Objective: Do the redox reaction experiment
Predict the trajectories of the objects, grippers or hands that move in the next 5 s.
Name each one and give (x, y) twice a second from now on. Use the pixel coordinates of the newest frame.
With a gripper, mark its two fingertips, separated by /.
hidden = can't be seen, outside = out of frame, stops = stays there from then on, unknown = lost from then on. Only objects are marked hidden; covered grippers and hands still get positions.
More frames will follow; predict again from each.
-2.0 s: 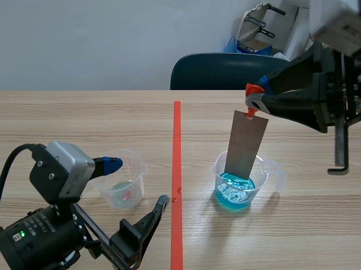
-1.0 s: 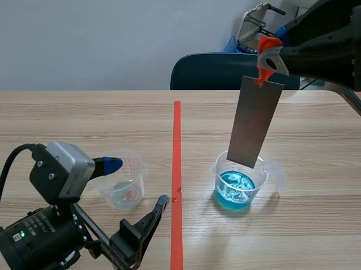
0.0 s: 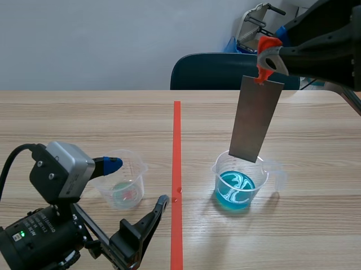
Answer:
robot's left gripper: (121, 166)/(161, 196) (121, 166)/(161, 196) (121, 166)/(161, 196) (121, 166)/(161, 196) (121, 166)/(161, 196) (121, 166)/(161, 196) (127, 162)/(163, 187) (165, 155)/(165, 155) (196, 157)/(196, 157) (205, 152)/(205, 152) (198, 162)/(198, 162)

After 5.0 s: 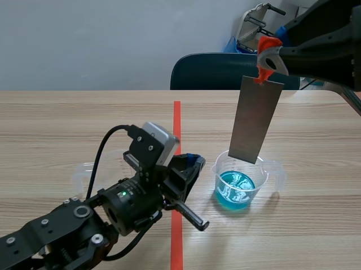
robot's left gripper: (198, 162)/(198, 162) (142, 181)/(142, 181) (51, 209)/(59, 213) (11, 213)/(65, 246) (13, 210)/(66, 242) stops

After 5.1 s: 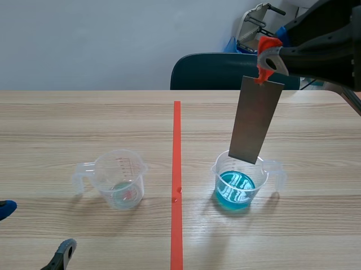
metal strip with red tape tab: (256, 114) (256, 114) (230, 107) (187, 94) (147, 103) (106, 111) (90, 115) stops
robot's right gripper: (268, 54)/(268, 53) (268, 54)/(268, 53) (259, 28)/(260, 27) (179, 33)/(180, 32) (85, 45)/(86, 44) (62, 52)/(62, 51) stops

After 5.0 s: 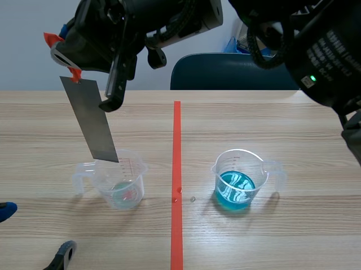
metal strip with red tape tab: (90, 115) (93, 119) (96, 123) (99, 128) (112, 150) (116, 154) (106, 173) (99, 187) stops
robot's right gripper: (62, 53)/(62, 51) (62, 53)/(62, 51) (63, 53)/(63, 52) (76, 77)/(76, 76) (92, 111)/(92, 110) (100, 116)/(100, 116) (80, 152)/(85, 126) (59, 177)/(74, 119) (61, 178)/(76, 119) stops

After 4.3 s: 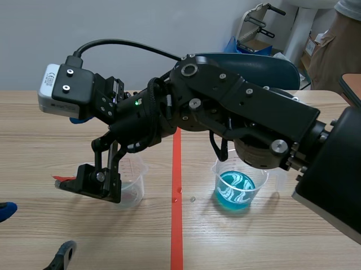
robot's left gripper: (13, 212)/(66, 243) (13, 212)/(66, 243) (13, 212)/(66, 243) (13, 212)/(66, 243) (13, 212)/(66, 243) (13, 212)/(66, 243) (13, 212)/(66, 243) (13, 212)/(66, 243) outside/(47, 198) outside/(18, 160) outside/(21, 155)
robot's right gripper: (61, 178)/(76, 119) (61, 178)/(76, 120) (62, 178)/(77, 120) (62, 178)/(77, 120) (62, 178)/(77, 120) (62, 178)/(77, 120) (73, 186)/(88, 128) (144, 141)/(178, 91) (247, 151)/(296, 107) (265, 160)/(320, 119) (264, 162)/(319, 121)

